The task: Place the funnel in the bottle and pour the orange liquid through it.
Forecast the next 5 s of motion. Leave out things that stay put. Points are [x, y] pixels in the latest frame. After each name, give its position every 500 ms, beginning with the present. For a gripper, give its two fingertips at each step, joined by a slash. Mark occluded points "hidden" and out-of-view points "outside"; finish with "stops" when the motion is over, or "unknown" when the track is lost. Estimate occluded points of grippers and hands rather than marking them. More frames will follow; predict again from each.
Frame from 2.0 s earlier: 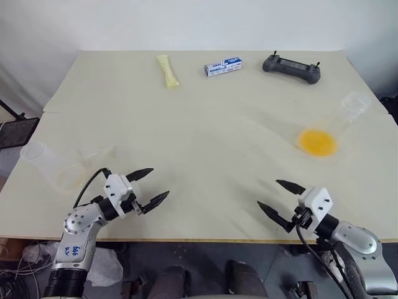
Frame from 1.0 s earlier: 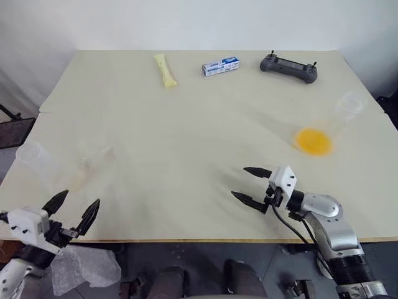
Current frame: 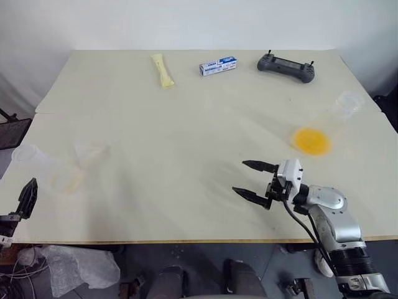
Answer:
small translucent conical bottle: [49, 169] [53, 165] [58, 160] [63, 155] [115, 151] [163, 151] [211, 152] stops
clear plastic funnel: [89, 156] [89, 154] [88, 151] [88, 148] [91, 146] [93, 146] stops
left gripper: [0, 174]/[35, 178] [13, 160]/[45, 164] [30, 145]/[57, 151] [47, 131]/[70, 138] [108, 126]/[127, 139] [164, 127]/[180, 146] [220, 128]/[233, 153] [165, 141]/[186, 162] [100, 159]/[127, 171] [40, 168]/[75, 173] [63, 158]/[91, 160]
right gripper: [242, 162]/[232, 188] [246, 160]/[236, 185] [252, 158]/[240, 183] [258, 156]/[244, 181] [263, 159]/[249, 184] [268, 162]/[251, 187] [272, 164]/[254, 190] [268, 163]/[253, 189] [262, 161]/[251, 188] [257, 159]/[248, 186] [257, 165]/[248, 192]

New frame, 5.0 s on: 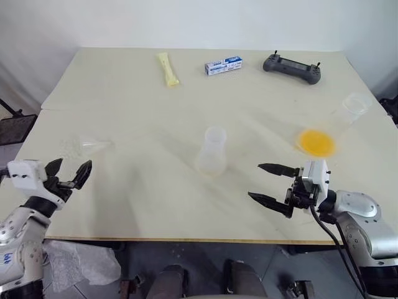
clear plastic funnel: [95, 145] [95, 145] [95, 145] [106, 144] [147, 114] [176, 111] [201, 111] [213, 121] [217, 128] stops
left gripper: [63, 158]/[91, 160] [70, 151]/[96, 150] [85, 147]/[111, 146] [108, 141]/[111, 142] [149, 110]/[150, 111] [177, 108]/[177, 111] [201, 108]/[201, 112] [211, 120]/[210, 124] [218, 129]/[216, 135] [199, 130]/[198, 145] [180, 132]/[181, 155]
right gripper: [257, 165]/[248, 192] [266, 171]/[254, 198] [272, 167]/[259, 194] [275, 166]/[262, 195] [274, 162]/[259, 191] [272, 162]/[256, 192] [271, 162]/[254, 192] [273, 162]/[255, 191] [274, 162]/[255, 191] [304, 164]/[278, 185] [335, 166]/[301, 179]

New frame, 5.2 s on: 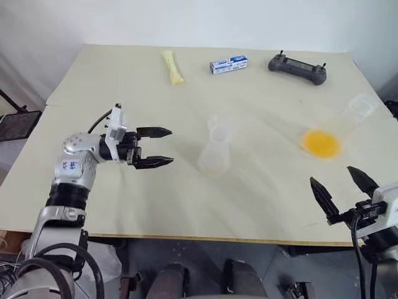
large clear conical flask: [331, 126] [331, 126] [331, 126] [331, 126] [331, 126] [331, 125] [320, 116] [295, 102] [276, 93] [270, 82] [262, 84]
left gripper: [172, 132]/[174, 159] [169, 131]/[175, 158] [166, 131]/[173, 158] [164, 133]/[173, 159] [164, 134]/[173, 161] [164, 135]/[173, 162] [163, 131]/[171, 158] [165, 124]/[171, 152] [170, 125]/[172, 153] [173, 126]/[175, 153] [175, 126]/[177, 154]
right gripper: [347, 166]/[310, 177] [366, 154]/[329, 158] [378, 132]/[342, 134] [371, 121]/[339, 122] [365, 112]/[333, 113] [359, 103]/[330, 103] [341, 93]/[315, 93] [298, 80]/[278, 88] [250, 74]/[247, 97] [233, 77]/[236, 101] [223, 86]/[228, 108]

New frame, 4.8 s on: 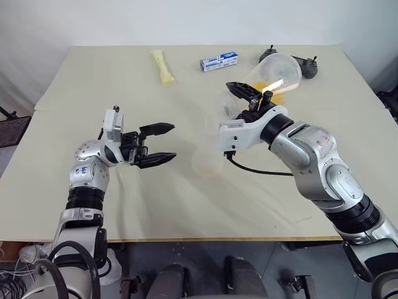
large clear conical flask: [264, 84] [260, 84] [261, 80] [262, 76] [259, 75] [256, 73] [254, 70] [252, 64] [251, 62] [261, 72] [288, 94]
right gripper: [226, 83]/[230, 106] [218, 91]/[225, 111] [219, 88]/[225, 109] [220, 86]/[226, 107] [217, 88]/[223, 108] [215, 89]/[221, 108] [213, 87]/[220, 107] [209, 85]/[216, 104] [208, 84]/[215, 103] [227, 80]/[227, 98] [292, 75]/[266, 83]

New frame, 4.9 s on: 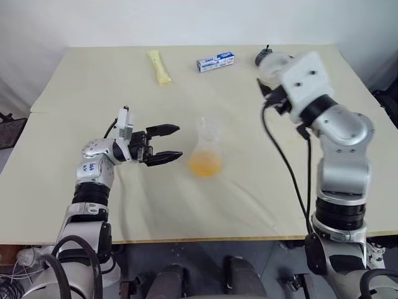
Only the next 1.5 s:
large clear conical flask: [283, 87] [310, 120] [322, 133] [323, 133]
left gripper: [180, 128]/[183, 153] [176, 129]/[181, 154] [173, 133]/[179, 157] [172, 135]/[177, 160]
right gripper: [283, 70]/[257, 78] [327, 98]/[302, 101] [354, 97]/[323, 100] [365, 80]/[328, 88]

